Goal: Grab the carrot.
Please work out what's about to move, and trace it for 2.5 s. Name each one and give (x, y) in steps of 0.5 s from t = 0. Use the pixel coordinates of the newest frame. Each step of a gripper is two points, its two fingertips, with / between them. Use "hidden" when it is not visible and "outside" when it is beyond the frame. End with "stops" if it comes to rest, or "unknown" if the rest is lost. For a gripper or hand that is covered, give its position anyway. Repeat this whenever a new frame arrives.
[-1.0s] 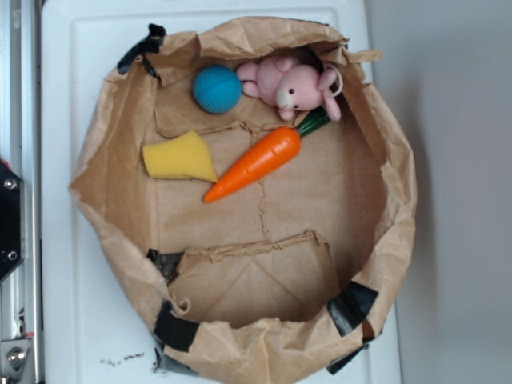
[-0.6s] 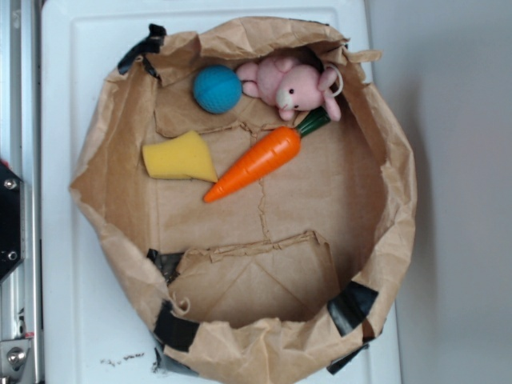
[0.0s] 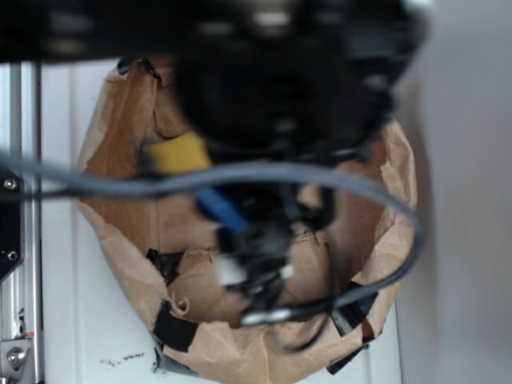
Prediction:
orange toy carrot: hidden (263, 157) (263, 157) (263, 157) (260, 166) (249, 186)
black robot gripper: (258, 132)/(264, 204) (276, 129)/(281, 201) (293, 126)/(299, 188) (282, 120)/(297, 172) (279, 138)/(289, 170) (277, 158)/(286, 194)

